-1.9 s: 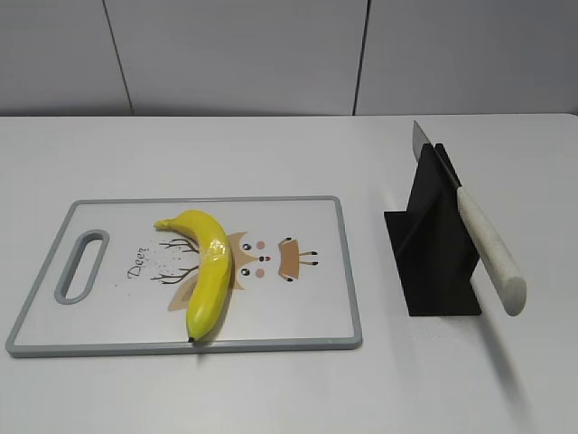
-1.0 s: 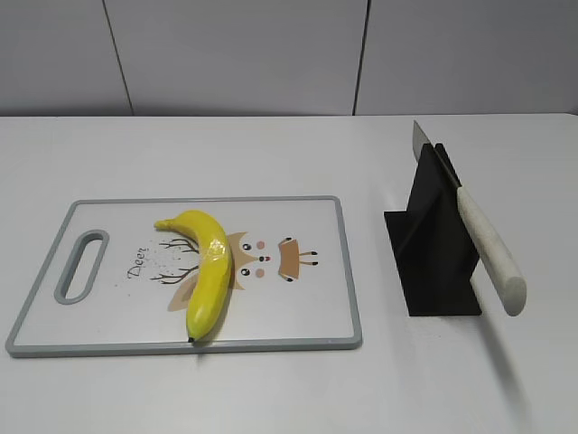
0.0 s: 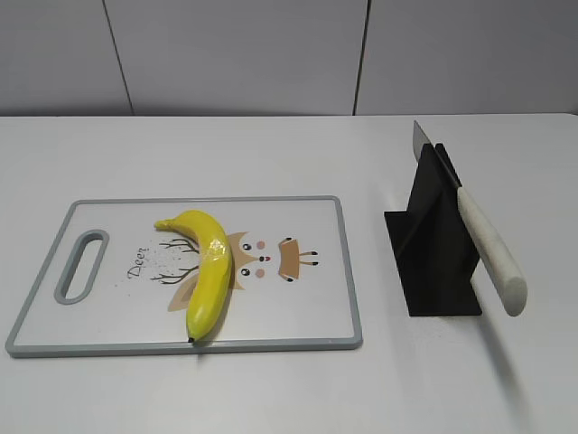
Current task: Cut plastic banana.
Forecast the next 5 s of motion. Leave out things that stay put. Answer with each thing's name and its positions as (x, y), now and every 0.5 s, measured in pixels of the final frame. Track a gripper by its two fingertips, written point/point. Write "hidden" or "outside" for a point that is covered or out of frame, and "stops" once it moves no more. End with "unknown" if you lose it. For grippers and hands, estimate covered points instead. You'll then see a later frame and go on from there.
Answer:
white-handled knife: (470, 213) (470, 213) (470, 213) (470, 213) (470, 213) (471, 213) (488, 184) (473, 135) (376, 109) (322, 143) (290, 145)
robot's right gripper: outside outside (545, 227)/outside (473, 237)/(529, 229) (469, 265)/(513, 260) (476, 273)/(494, 271) (493, 244)/(512, 243) (518, 184)/(536, 180) (440, 162)/(449, 152) (424, 185)/(425, 169) (389, 160)/(386, 146)

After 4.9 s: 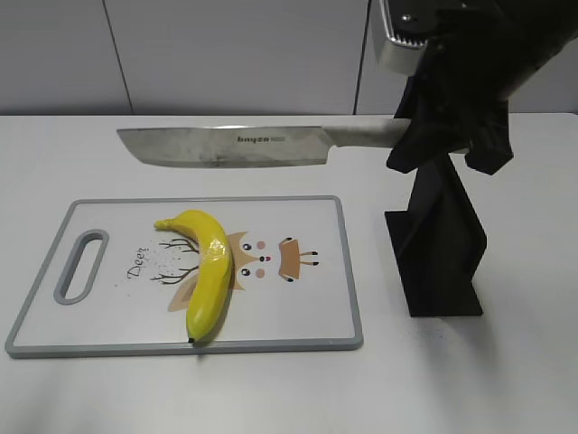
white-handled knife: (297, 144) (266, 151) (238, 156) (237, 170) (239, 195) (240, 239) (237, 229) (235, 182) (242, 175) (254, 170) (279, 126)
robot's left gripper: outside (30, 69)/(36, 143) (121, 142)/(115, 200) (124, 172)/(124, 174) (143, 214)/(143, 215) (173, 276)/(173, 276) (170, 271)/(170, 271) (156, 217)/(156, 217) (146, 181)/(146, 184) (151, 151)/(149, 213) (27, 67)/(65, 124)
robot's right gripper: (398, 162)/(396, 148) (351, 167)/(348, 155) (325, 166)/(322, 154) (325, 165)/(322, 153) (320, 205)/(317, 194) (321, 255)/(318, 245) (320, 251)/(318, 242) (328, 202)/(325, 191) (329, 181)/(326, 169) (335, 182)/(333, 171) (348, 146)/(351, 136)

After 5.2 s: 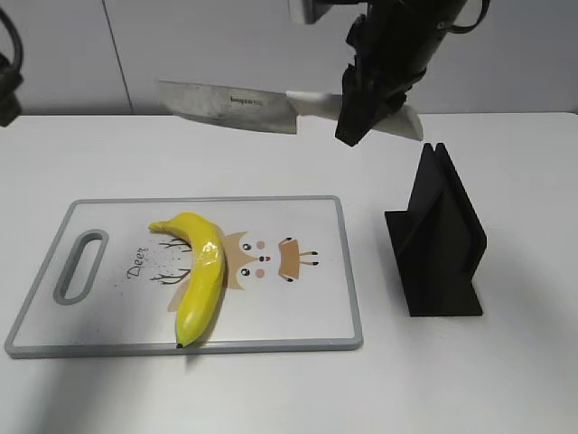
white-handled knife: (287, 110) (329, 105) (396, 155) (486, 138) (498, 173) (491, 182) (481, 204) (473, 222) stops
robot's left gripper: outside/(10, 118) outside outside stops
robot's right gripper: (345, 136)/(351, 128) (362, 133)/(373, 128) (431, 200)/(444, 194) (516, 189)/(535, 186) (513, 220)/(532, 219) (495, 229)/(513, 228) (476, 257)/(493, 257) (449, 259)/(513, 261) (480, 218)/(551, 202) outside outside

